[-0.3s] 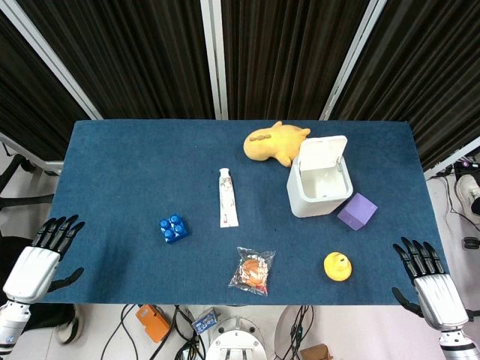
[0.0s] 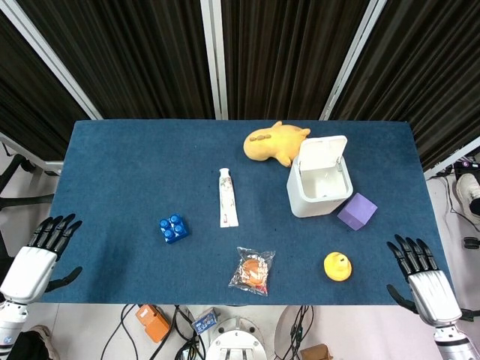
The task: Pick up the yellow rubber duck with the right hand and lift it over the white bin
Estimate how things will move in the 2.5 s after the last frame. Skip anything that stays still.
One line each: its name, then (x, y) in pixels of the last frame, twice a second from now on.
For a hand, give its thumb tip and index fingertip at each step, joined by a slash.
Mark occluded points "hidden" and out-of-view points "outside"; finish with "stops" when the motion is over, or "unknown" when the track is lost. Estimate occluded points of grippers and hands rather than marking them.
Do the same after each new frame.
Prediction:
yellow rubber duck: (337, 266) (336, 266) (339, 259) (352, 223) (342, 173) (335, 182)
right robot hand: (389, 286)/(388, 242) (356, 283)/(346, 246) (338, 274)/(327, 243) (347, 238)/(345, 208) (335, 189)/(338, 157) (334, 202)/(335, 153)

